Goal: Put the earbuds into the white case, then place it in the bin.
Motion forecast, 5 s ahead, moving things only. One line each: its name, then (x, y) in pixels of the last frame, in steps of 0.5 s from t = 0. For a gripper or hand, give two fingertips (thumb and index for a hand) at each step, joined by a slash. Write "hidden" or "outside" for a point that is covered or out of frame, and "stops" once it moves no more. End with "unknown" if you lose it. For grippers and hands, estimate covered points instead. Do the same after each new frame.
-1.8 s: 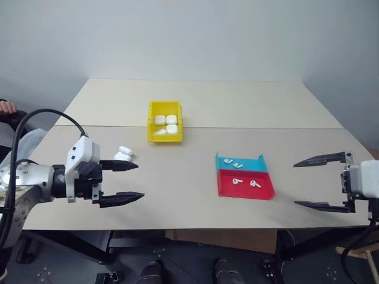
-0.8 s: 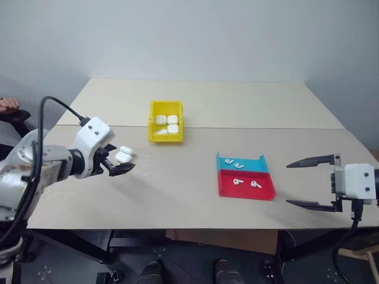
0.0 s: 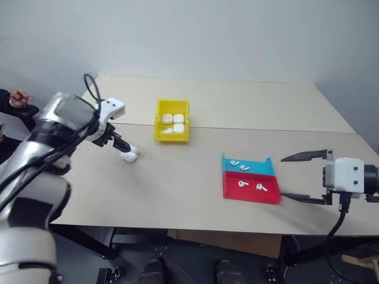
white earbud charging case: (130, 153) (133, 152) (133, 153) (133, 152) (135, 151) (148, 146) (175, 152) (189, 175) (189, 186) stops
left gripper: (111, 138)/(130, 150) (116, 146)/(134, 159) (121, 147)/(139, 158) (125, 150)/(140, 159) (129, 151)/(141, 159) (142, 145)/(153, 157) (172, 147)/(179, 166) (188, 166)/(197, 190) (188, 176)/(199, 201) stops
right gripper: (281, 160)/(279, 193) (278, 164)/(277, 196) (278, 167)/(275, 198) (279, 167)/(275, 198) (280, 167)/(276, 198) (281, 164)/(277, 195) (275, 162)/(276, 194) (259, 167)/(265, 198) (244, 171)/(250, 196) (240, 174)/(242, 190) (238, 177)/(239, 189)
human hand on the right: (19, 93)/(25, 98) (17, 102)/(24, 105) (22, 109)/(33, 115) (24, 111)/(36, 117) (26, 111)/(37, 118) (24, 112)/(35, 118) (13, 112)/(24, 115) (6, 110)/(15, 110) (12, 115)/(23, 119) (15, 118)/(27, 123) (15, 118)/(27, 123)

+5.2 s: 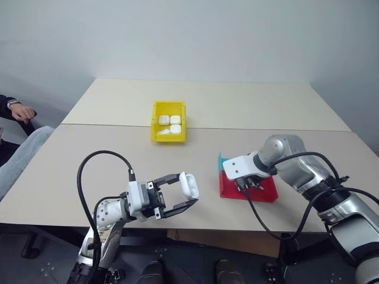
white earbud charging case: (189, 186) (189, 185) (190, 185) (190, 185) (190, 181) (199, 172) (207, 170) (208, 170) (209, 171) (200, 175) (194, 179)
white earbud: (239, 182) (239, 182) (239, 182) (239, 182) (239, 182) (238, 151) (232, 135) (212, 151) (211, 159) (202, 166) (196, 172)
left gripper: (187, 176)/(198, 199) (187, 176)/(199, 199) (188, 176)/(200, 198) (188, 176)/(200, 198) (188, 172)/(200, 194) (196, 163)/(210, 190) (204, 160)/(218, 190) (205, 161)/(220, 191) (206, 162)/(220, 191) (198, 166)/(209, 192) (192, 169)/(202, 193)
right gripper: (237, 178)/(239, 189) (237, 179)/(239, 187) (237, 180)/(239, 186) (237, 180)/(239, 185) (237, 179)/(238, 185) (235, 146)/(234, 156) (227, 127)/(227, 143) (208, 144)/(208, 159) (207, 151)/(207, 166) (221, 143)/(221, 160) (233, 145)/(234, 161)
human hand on the right: (15, 118)/(27, 123) (15, 117)/(26, 122) (15, 117)/(25, 121) (1, 105)/(8, 108) (15, 113)/(27, 116) (21, 113)/(33, 113) (23, 112)/(34, 111) (4, 113)/(11, 115) (9, 118)/(17, 121) (9, 117)/(15, 119) (9, 116)/(16, 117)

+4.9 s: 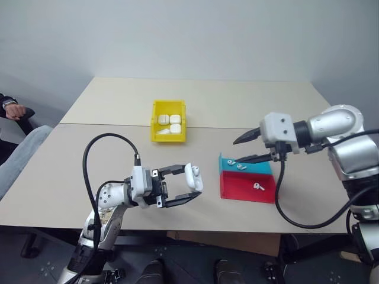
white earbud charging case: (194, 177) (194, 183) (193, 185) (194, 186) (194, 186) (194, 186) (194, 186) (194, 186) (194, 186) (198, 177) (207, 164)
white earbud: (195, 171) (196, 176) (195, 178) (195, 179) (195, 179) (195, 179) (195, 179) (195, 179) (195, 179) (199, 169) (208, 156)
white earbud: (241, 167) (242, 168) (240, 167) (238, 166) (237, 166) (236, 166) (236, 166) (236, 166) (236, 166) (235, 142) (245, 138)
left gripper: (192, 168)/(202, 192) (192, 173)/(203, 197) (191, 175)/(203, 199) (191, 176)/(203, 199) (191, 176)/(203, 199) (191, 176)/(202, 199) (191, 176)/(202, 199) (191, 176)/(202, 199) (191, 176)/(202, 199) (195, 167)/(208, 191) (203, 155)/(217, 179)
right gripper: (233, 144)/(233, 161) (236, 149)/(239, 163) (237, 157)/(241, 170) (236, 160)/(239, 170) (234, 160)/(237, 169) (234, 161)/(236, 169) (234, 162)/(236, 169) (234, 163)/(235, 168) (234, 163)/(235, 168) (233, 139)/(233, 146) (243, 132)/(242, 144)
human hand on the right: (8, 117)/(15, 118) (11, 115)/(19, 116) (11, 118)/(20, 121) (11, 119)/(20, 123) (7, 120)/(17, 123) (6, 119)/(15, 124) (6, 119)/(14, 124) (5, 119)/(13, 123) (3, 121)/(10, 122) (12, 118)/(21, 120) (13, 118)/(22, 121)

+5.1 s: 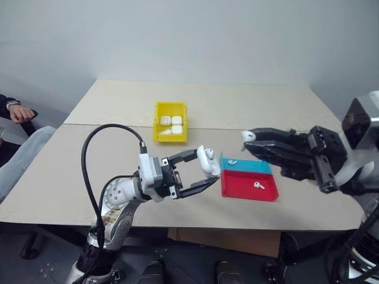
white earbud charging case: (208, 162) (211, 159) (211, 159) (211, 159) (211, 160) (221, 165) (222, 161) (220, 141) (185, 96) (173, 119) (169, 121)
white earbud: (210, 154) (212, 151) (213, 152) (213, 152) (213, 153) (222, 159) hidden hidden hidden hidden hidden
white earbud: (248, 138) (226, 152) (221, 158) (219, 161) (218, 164) (226, 171) hidden hidden hidden hidden hidden
left gripper: (205, 152)/(219, 177) (207, 150)/(222, 175) (207, 151)/(223, 176) (208, 151)/(223, 176) (208, 151)/(223, 176) (217, 155)/(229, 180) (218, 150)/(229, 176) (214, 131)/(227, 153) (178, 93)/(195, 99) (168, 118)/(187, 124) (174, 125)/(189, 143)
right gripper: (245, 131)/(244, 144) (224, 147)/(222, 157) (220, 153)/(218, 163) (226, 152)/(224, 165) (233, 151)/(231, 168) (231, 141)/(230, 145) (224, 145)/(224, 148) (226, 133)/(226, 135) (231, 136)/(231, 139) (235, 146)/(235, 148) (255, 164)/(255, 166)
human hand on the right: (13, 118)/(21, 121) (15, 117)/(23, 121) (17, 118)/(25, 122) (16, 117)/(25, 122) (16, 116)/(25, 121) (14, 118)/(22, 121) (18, 116)/(26, 120) (25, 114)/(33, 117) (23, 112)/(32, 116) (26, 109)/(34, 114) (17, 113)/(25, 117)
human hand on the left: outside (3, 138)/(1, 144) (3, 140)/(1, 146) (3, 139)/(1, 145) (3, 138)/(1, 144) outside outside (12, 134)/(7, 143) (9, 135)/(5, 143) (12, 132)/(7, 141) (5, 135)/(1, 143)

